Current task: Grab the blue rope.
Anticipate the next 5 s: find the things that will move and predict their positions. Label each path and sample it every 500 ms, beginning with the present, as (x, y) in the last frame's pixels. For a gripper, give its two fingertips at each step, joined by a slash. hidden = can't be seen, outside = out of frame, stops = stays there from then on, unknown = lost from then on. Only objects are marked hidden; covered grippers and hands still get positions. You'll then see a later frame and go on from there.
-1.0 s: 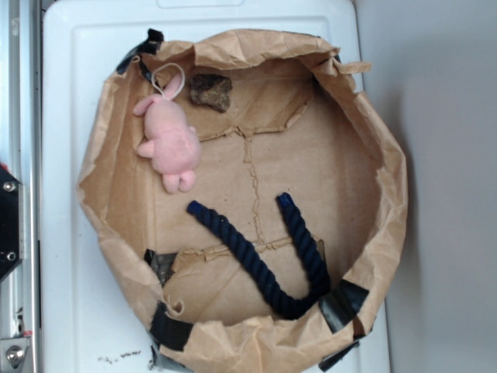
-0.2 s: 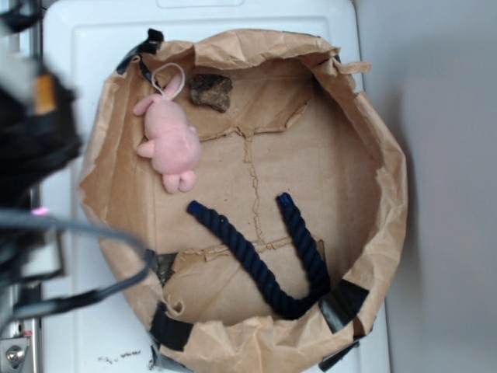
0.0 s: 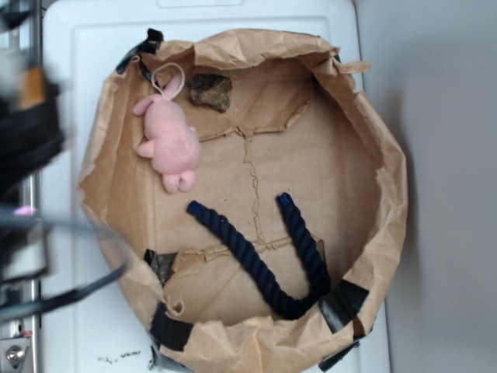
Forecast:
black robot gripper: outside outside outside outside (84, 155)/(180, 155) (109, 185)/(203, 185) (134, 202)/(225, 200) (158, 203)/(245, 194) (182, 204)/(264, 188) (202, 208)/(276, 206) (221, 212)/(288, 224)

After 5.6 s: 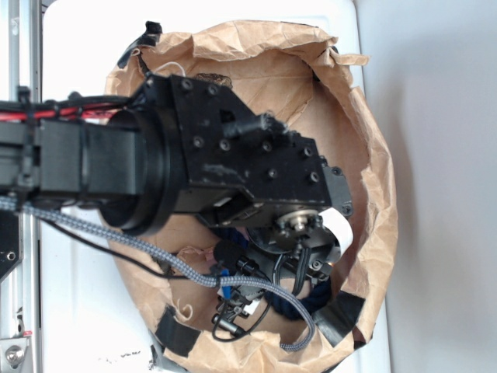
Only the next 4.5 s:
dark blue rope: (271, 259) (271, 259) (271, 259) (271, 259) (271, 259) (270, 260) (268, 261) (266, 262) (253, 265) hidden
black robot gripper: (245, 218)/(303, 245) (233, 230)/(290, 249) (239, 238)/(294, 259) (247, 247)/(299, 270) (243, 241)/(296, 262) (240, 245)/(285, 257) (239, 257)/(270, 257) (238, 268)/(257, 258) (216, 273)/(234, 264) (222, 261)/(243, 251)

